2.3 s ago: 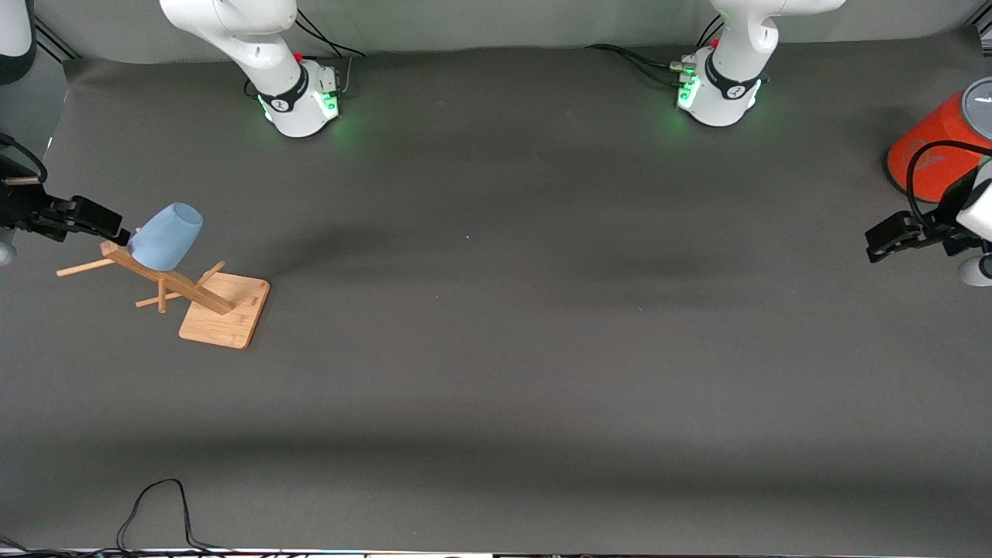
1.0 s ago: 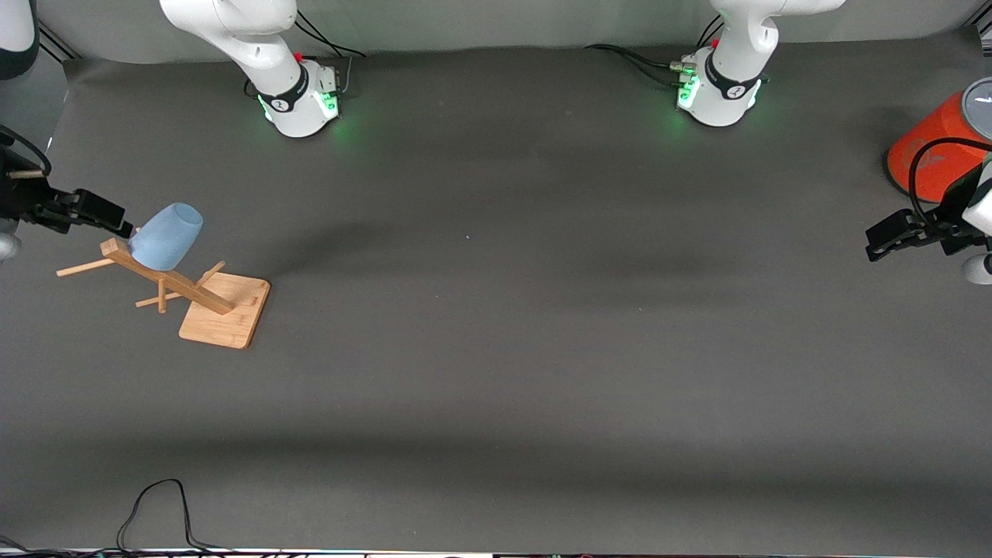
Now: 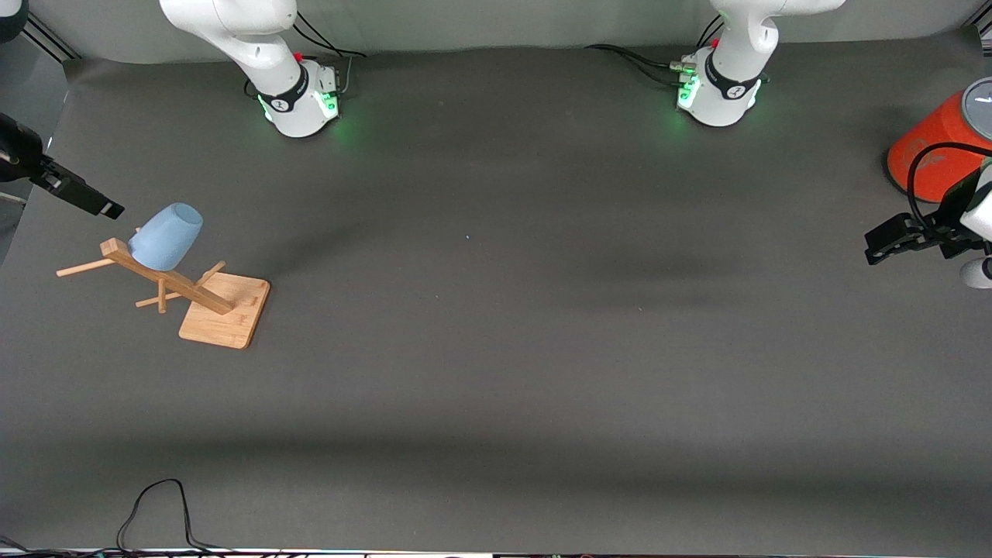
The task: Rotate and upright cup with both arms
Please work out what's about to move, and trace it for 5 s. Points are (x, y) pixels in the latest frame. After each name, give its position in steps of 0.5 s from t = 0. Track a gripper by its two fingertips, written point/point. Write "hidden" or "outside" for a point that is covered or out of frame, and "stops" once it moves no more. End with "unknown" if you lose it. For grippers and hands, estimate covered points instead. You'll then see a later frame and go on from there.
light blue cup: (166, 237) (166, 237) (167, 238) (167, 239) (168, 239) (168, 227) (217, 193) (298, 171) (422, 193) (509, 228) (541, 256)
robot's left gripper: (872, 259)/(941, 253) (863, 266)/(931, 261) (857, 275)/(924, 271) (862, 280)/(928, 274) (860, 284)/(925, 279) (854, 287)/(918, 282) (837, 295)/(900, 291) stops
robot's right gripper: (81, 186)/(118, 213) (118, 206)/(148, 237) (139, 224)/(163, 257) (157, 234)/(178, 267) (164, 238)/(181, 266) (162, 227)/(180, 254) (189, 187)/(208, 215) (283, 160)/(303, 191) (418, 185)/(435, 221) (505, 221)/(516, 255) (529, 244)/(533, 276)

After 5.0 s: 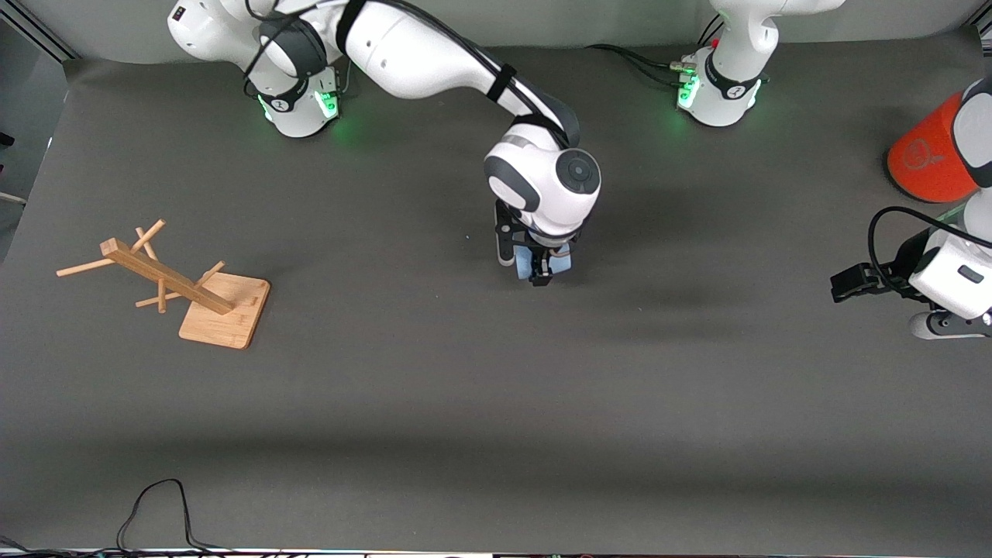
light blue cup: (544, 259) (546, 265) (547, 271) (549, 277) (550, 285) (551, 292) (553, 297) (554, 299) (556, 298) (556, 299) (552, 313)
robot's left gripper: (837, 296)/(899, 292) (836, 296)/(898, 292) (835, 296)/(897, 292) (834, 296)/(896, 292) (781, 289)/(844, 287) (631, 261)/(692, 262) (526, 294)/(570, 297) (518, 304)/(553, 312) (533, 307)/(557, 318) (552, 311)/(557, 314) (563, 317)/(566, 319)
robot's right gripper: (530, 246)/(533, 278) (536, 256)/(537, 286) (538, 254)/(539, 290) (525, 230)/(529, 273) (395, 214)/(417, 263) (201, 199)/(242, 233) (97, 222)/(151, 231) (67, 240)/(123, 242) (58, 241)/(116, 244) stops

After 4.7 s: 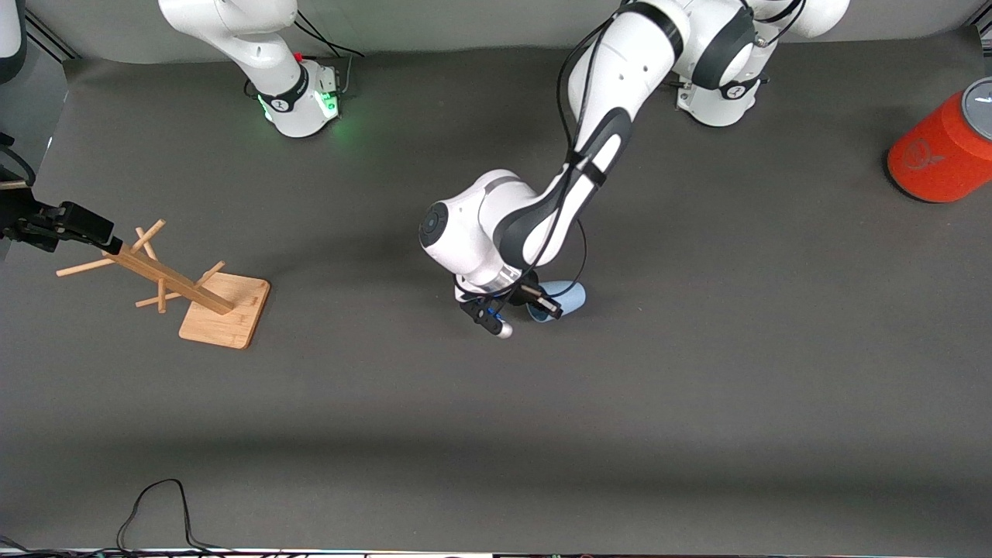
light blue cup: (556, 301) (550, 322) (549, 335) (561, 321) (563, 314) stops
robot's left gripper: (556, 312)/(559, 313) (565, 323)/(569, 324) (565, 346)/(570, 346) (577, 329)/(581, 329) (573, 318)/(576, 319) (574, 322)/(578, 322) (569, 325)/(592, 326) (562, 315)/(607, 316) (601, 309)/(653, 306) (724, 291)/(785, 284) (869, 247)/(936, 239)

